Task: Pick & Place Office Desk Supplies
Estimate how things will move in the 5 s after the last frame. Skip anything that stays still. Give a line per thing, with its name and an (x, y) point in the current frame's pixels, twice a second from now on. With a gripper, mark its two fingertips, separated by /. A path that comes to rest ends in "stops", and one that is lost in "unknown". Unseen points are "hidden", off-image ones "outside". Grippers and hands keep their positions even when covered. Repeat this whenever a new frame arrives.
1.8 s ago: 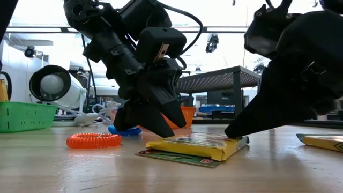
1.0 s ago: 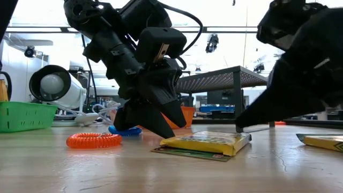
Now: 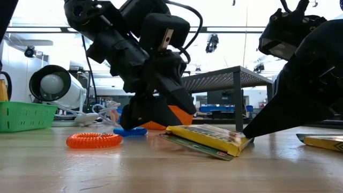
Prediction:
yellow crayon box with green hang tab: (208, 140) (208, 139) (208, 139) (209, 136) (209, 134) (209, 133) (209, 133) (209, 132) (209, 128) (208, 77) (186, 41)
blue spiral wrist coil: (130, 131) (130, 131) (132, 132) (137, 132) stops
robot's left gripper: (181, 129)/(190, 112) (181, 135)/(192, 119) (185, 138)/(195, 121) (192, 131)/(201, 112) (193, 129)/(200, 114) (195, 125)/(198, 119) (194, 126)/(196, 120) (193, 126)/(196, 121) (194, 120)/(196, 115) (198, 68)/(199, 62) (181, 7)/(181, 0)
robot's right gripper: (249, 142)/(249, 142) (249, 142)/(249, 142) (248, 142)/(248, 142) (248, 142)/(248, 142) (248, 142)/(248, 142) (248, 142)/(248, 142) (249, 123)/(248, 123) (252, 60)/(252, 60) (261, 60)/(261, 60) (267, 71)/(267, 71) (276, 77)/(276, 77)

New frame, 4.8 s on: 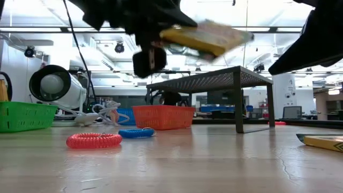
yellow crayon box with green hang tab: (207, 40) (155, 44) (103, 47) (55, 49) (23, 66) (16, 78) (20, 89) (23, 100) (26, 106) stops
robot's left gripper: (191, 31)/(191, 24) (155, 10)/(156, 5) (101, 30)/(103, 27) (56, 42)/(59, 41) (25, 58)/(28, 58) (19, 67)/(22, 67) (35, 80)/(38, 80) (28, 89)/(31, 89) (27, 90)/(33, 89) (36, 80)/(43, 79) (87, 33)/(91, 30)
robot's right gripper: (269, 73)/(269, 73) (285, 77)/(285, 77) (285, 79)/(285, 79) stops

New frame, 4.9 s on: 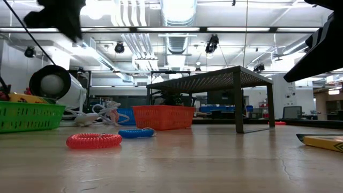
robot's left gripper: (78, 43)/(83, 40) outside (133, 19)/(132, 14) (139, 20)/(138, 13) (142, 8)/(141, 3) outside (130, 8)/(128, 4) (129, 12)/(127, 9) (128, 15)/(126, 12) stops
robot's right gripper: (284, 80)/(284, 80) (285, 81)/(285, 81) outside outside (334, 118)/(334, 118) (333, 117)/(333, 117) (334, 117)/(333, 117) (333, 117)/(333, 117) (334, 117)/(334, 117) (331, 109)/(331, 109) (298, 77)/(298, 77)

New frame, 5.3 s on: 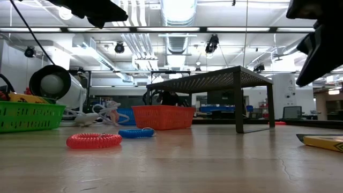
robot's right gripper: (298, 85)/(298, 85) (307, 94)/(305, 95) (329, 108)/(317, 109) (333, 118)/(320, 119) (335, 137)/(323, 137) outside/(332, 139) (341, 149)/(332, 149) outside/(337, 141) outside outside (338, 134)/(338, 134)

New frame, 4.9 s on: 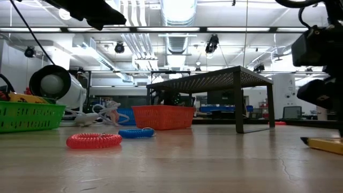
yellow and green crayon box: (332, 144) (316, 128) (303, 121) (291, 117) (279, 113) (271, 117) (267, 127) (266, 133) (265, 136) stops
robot's right gripper: outside (300, 95)/(300, 95) (284, 82)/(284, 82) (277, 83)/(277, 83) (266, 76)/(266, 76) (261, 74)/(261, 74) (252, 61)/(252, 61) (259, 71)/(259, 71) (264, 101)/(264, 103) (256, 109)/(256, 111) (257, 124)/(256, 125)

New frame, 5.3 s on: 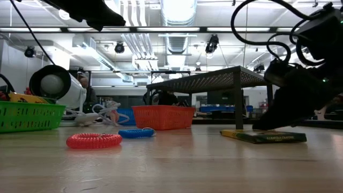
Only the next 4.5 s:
yellow and green crayon box: (263, 136) (263, 136) (263, 136) (261, 137) (255, 139) (217, 141) (200, 141) (203, 142) stops
black perforated metal shelf: (211, 94) (211, 94) (211, 94) (211, 94) (211, 94) (208, 94) (205, 94) stops
robot's left gripper: (125, 23)/(122, 20) (125, 23)/(122, 21) (125, 23)/(122, 21) (124, 25)/(121, 23) (124, 25)/(121, 23) (123, 26)/(121, 24) (123, 27)/(120, 25) (122, 28)/(120, 26) (122, 29)/(119, 27) (121, 31)/(118, 30)
robot's right gripper: (254, 131)/(254, 132) (251, 128)/(251, 129) (253, 125)/(252, 127) (254, 130)/(253, 131) (251, 138)/(249, 140) (218, 138)/(218, 140) (196, 136)/(197, 137) (214, 114)/(214, 113) (210, 109)/(210, 110) (215, 118)/(214, 119)

